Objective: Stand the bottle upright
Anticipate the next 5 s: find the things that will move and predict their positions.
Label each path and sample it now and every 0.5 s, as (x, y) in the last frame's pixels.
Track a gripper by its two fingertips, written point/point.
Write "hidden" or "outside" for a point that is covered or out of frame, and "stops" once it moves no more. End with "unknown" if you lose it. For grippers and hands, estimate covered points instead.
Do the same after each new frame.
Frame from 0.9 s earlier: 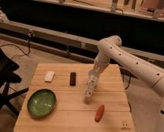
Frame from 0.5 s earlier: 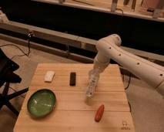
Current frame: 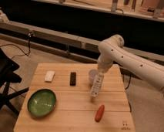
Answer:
clear plastic bottle: (98, 84) (99, 82) (101, 80) (103, 79) (104, 77) (106, 75) (108, 74) (109, 72) (111, 70) stops
robot's right gripper: (105, 73)/(104, 72) (111, 68)/(110, 67) (115, 62)/(114, 61) (118, 59)/(117, 59) (118, 58)/(117, 58) (117, 59)/(116, 58) stops

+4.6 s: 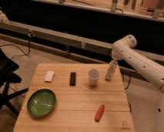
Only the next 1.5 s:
robot's right gripper: (116, 60)/(115, 59) (116, 59)/(115, 59) (120, 59)/(111, 57) (124, 59)/(108, 56)

